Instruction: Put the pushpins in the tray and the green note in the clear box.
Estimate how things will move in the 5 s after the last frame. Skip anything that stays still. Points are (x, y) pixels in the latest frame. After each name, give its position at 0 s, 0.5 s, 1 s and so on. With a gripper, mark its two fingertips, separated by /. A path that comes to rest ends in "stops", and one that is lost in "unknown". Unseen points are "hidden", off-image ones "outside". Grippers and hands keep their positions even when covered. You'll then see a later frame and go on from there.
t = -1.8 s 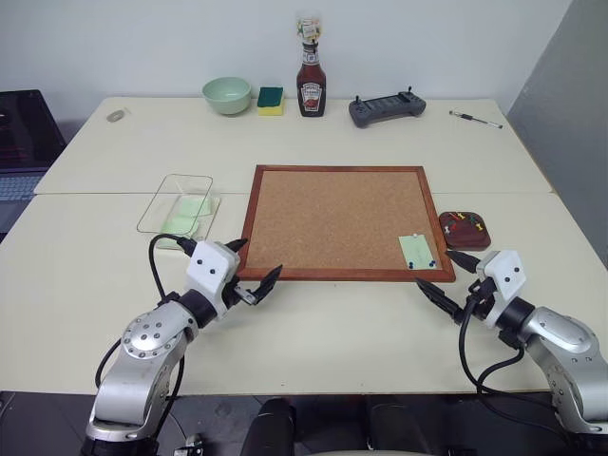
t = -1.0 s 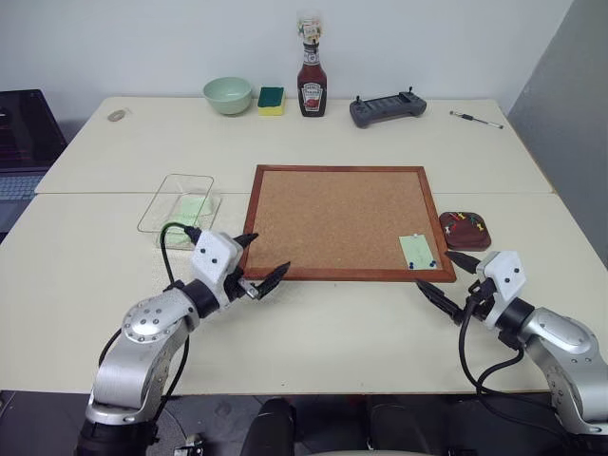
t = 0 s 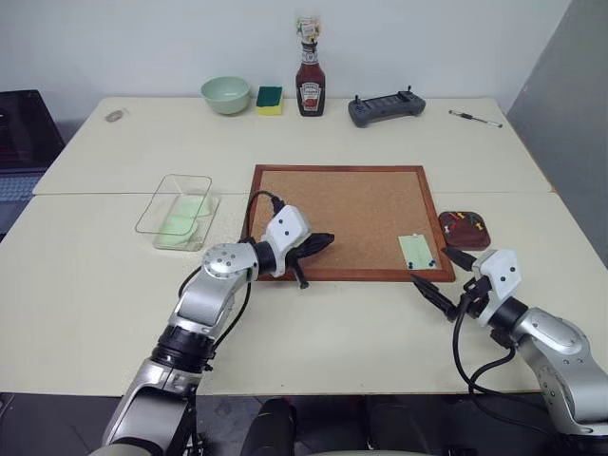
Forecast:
pale pushpin: (415, 235) (415, 235) (419, 236) (419, 236) (418, 235) (417, 232) (420, 225) (444, 221) (472, 223) (468, 227) (467, 228)
left gripper: (333, 236)/(334, 238) (354, 251)/(355, 254) (359, 252)/(360, 256) stops
right gripper: (410, 275)/(441, 248) (407, 269)/(438, 244) (403, 240)/(434, 221) (408, 236)/(428, 225) (412, 234)/(420, 229) (413, 232)/(417, 229) (418, 225)/(420, 222) (442, 221)/(445, 218) (470, 224)/(473, 221) (462, 231)/(477, 219) (451, 252)/(476, 233)

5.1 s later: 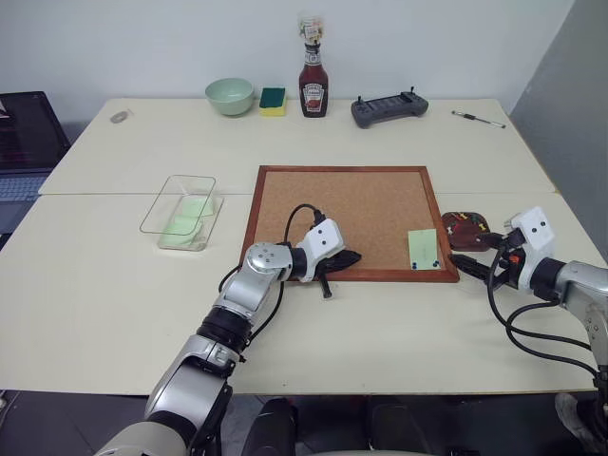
blue pushpin: (435, 263) (437, 264) (437, 264) (440, 261) (457, 243) (474, 226) (465, 226) (464, 230) (461, 230) hidden hidden
right gripper: (448, 256)/(476, 237) (427, 271)/(453, 247) (431, 267)/(443, 256) (438, 261)/(440, 258) (455, 244)/(458, 241) (472, 227)/(475, 224) (462, 228)/(468, 224) (455, 236)/(473, 220) (427, 265)/(445, 245) (414, 270)/(425, 256) (410, 267)/(416, 261)

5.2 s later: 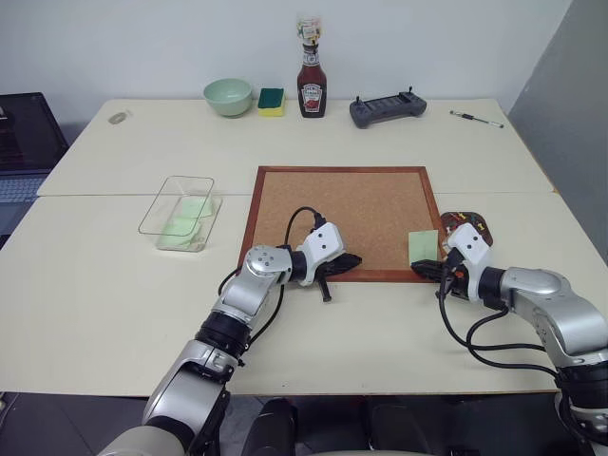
green paper note: (424, 250) (412, 238) (396, 233) (385, 226) (379, 221) (376, 217) (376, 213) (377, 208) (375, 207) (374, 207) (367, 203)
blue pushpin: (413, 266) (412, 249) (406, 245) (395, 238) (391, 232) (388, 228) (386, 225) (386, 222) (387, 212) (391, 201) (412, 203)
left gripper: (361, 257)/(362, 260) (361, 257)/(362, 262) (356, 250)/(361, 260) (344, 234)/(361, 254) (367, 218)/(387, 228) (389, 211)/(392, 213) (387, 207)/(390, 209) (382, 209)/(385, 211) (380, 207)/(383, 209) (378, 205)/(381, 207) (370, 201)/(373, 204)
right gripper: (410, 266)/(413, 263) (409, 249)/(412, 246) (404, 245)/(407, 243) (393, 238)/(395, 235) (389, 232)/(391, 229) (386, 228)/(388, 226) (385, 225)/(386, 223) (384, 222)/(386, 219) (385, 212)/(387, 209) (389, 202)/(391, 199) (410, 203)/(413, 200)

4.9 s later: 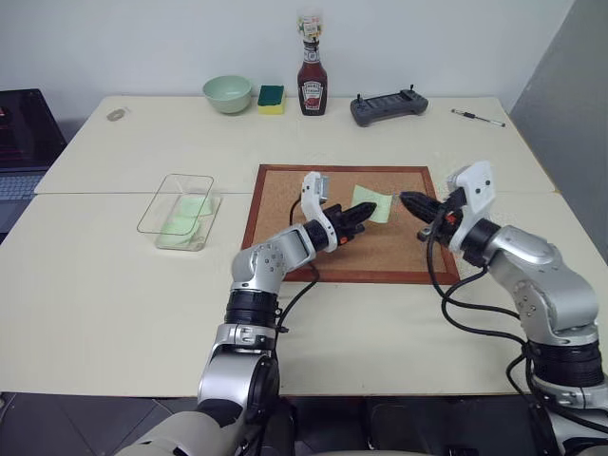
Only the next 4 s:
green paper note: (371, 204) (350, 199) (348, 198) (348, 197) (334, 184) (227, 180) (167, 182) (171, 216) (175, 223)
blue pushpin: (401, 197) (456, 226) (455, 227) (455, 228) hidden hidden hidden hidden hidden
left gripper: (374, 202)/(377, 205) (353, 198)/(355, 200) (352, 197)/(355, 200) (352, 195)/(354, 198) (336, 182)/(339, 185) (227, 178)/(231, 181) (166, 181)/(169, 184) (143, 182)/(163, 185) (143, 152)/(187, 160)
right gripper: (399, 197)/(402, 194) (454, 227)/(457, 224) (453, 228)/(457, 224) (459, 230)/(469, 220) (438, 220)/(456, 197) (321, 230)/(329, 198) (277, 232)/(281, 196) (272, 230)/(277, 193) (292, 219)/(302, 184)

